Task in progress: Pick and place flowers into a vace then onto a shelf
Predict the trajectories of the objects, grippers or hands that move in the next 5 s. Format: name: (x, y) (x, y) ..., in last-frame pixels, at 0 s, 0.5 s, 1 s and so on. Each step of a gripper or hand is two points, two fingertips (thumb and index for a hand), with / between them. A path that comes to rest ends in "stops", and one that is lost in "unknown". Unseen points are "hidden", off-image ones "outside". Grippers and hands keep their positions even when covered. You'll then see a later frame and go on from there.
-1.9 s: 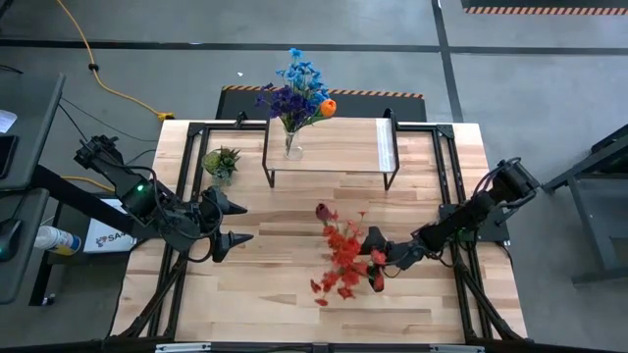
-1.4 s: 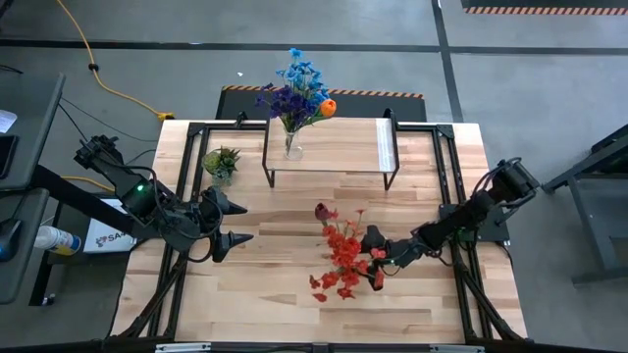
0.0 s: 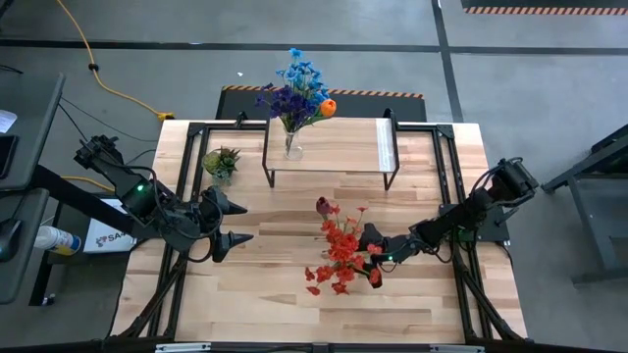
glass vase with red flowers: (341, 251) (341, 251) (341, 251) (341, 250) (341, 250) (341, 249) (339, 248) (338, 247) (338, 246) (338, 245) (337, 238)
robot's right gripper: (343, 268)/(343, 252) (343, 268)/(343, 252) (342, 268)/(341, 248) (341, 265)/(341, 243) (341, 267)/(342, 247) (341, 264)/(342, 244) (342, 267)/(342, 246) (337, 265)/(338, 244) (335, 264)/(336, 244) (332, 264)/(333, 244) (332, 259)/(332, 246)

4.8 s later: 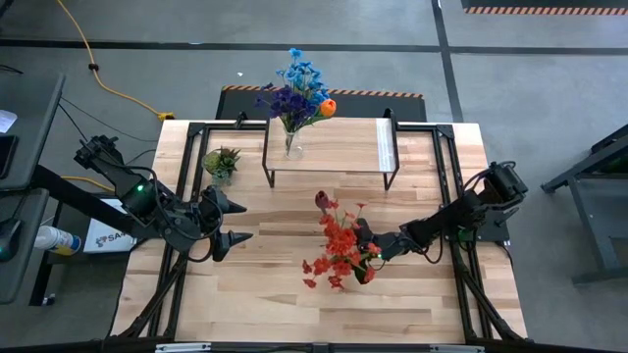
glass vase with red flowers: (338, 244) (336, 229) (332, 220) (367, 187) (394, 138) (383, 110) (371, 104) (371, 102) (371, 102) (374, 104) (376, 105)
robot's right gripper: (332, 261)/(333, 244) (331, 256)/(331, 247) (325, 254)/(325, 243) (353, 214)/(356, 203) (379, 162)/(386, 153) (366, 135)/(373, 127) (361, 129)/(368, 122) (364, 128)/(370, 121) (361, 132)/(369, 122) (361, 136)/(371, 125) (366, 136)/(376, 124)

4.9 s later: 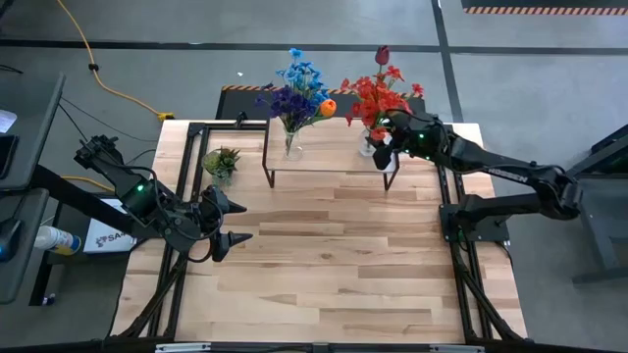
robot's left gripper: (246, 210)/(253, 237) (246, 210)/(253, 237) (243, 208)/(247, 235) (237, 205)/(241, 228) (228, 209)/(217, 237) (213, 199)/(196, 227) (207, 205)/(185, 231) (208, 213)/(184, 237) (216, 220)/(193, 244) (224, 227)/(202, 252) (233, 230)/(213, 256)
robot's right gripper: (365, 136)/(374, 124) (374, 136)/(384, 124) (396, 137)/(406, 125) (407, 156)/(411, 143) (423, 162)/(424, 149) (440, 169)/(442, 157) (452, 186)/(451, 172) (425, 188)/(422, 175) (415, 190)/(411, 176) (407, 190)/(403, 178) (403, 193)/(401, 180)

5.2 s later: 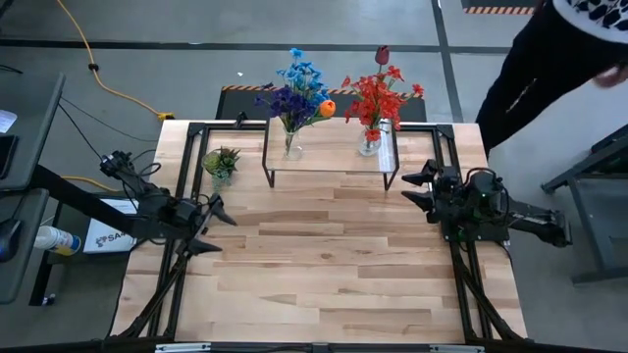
hand on the right: (595, 79)/(600, 85) outside outside outside outside outside outside outside (607, 50)/(614, 57) outside outside
robot's left gripper: (235, 226)/(219, 253) (239, 219)/(228, 246) (244, 203)/(235, 231) (246, 199)/(236, 225) (247, 196)/(239, 223) (250, 201)/(243, 226) stops
robot's right gripper: (402, 191)/(401, 177) (401, 184)/(403, 170) (400, 169)/(405, 156) (403, 173)/(405, 159) stops

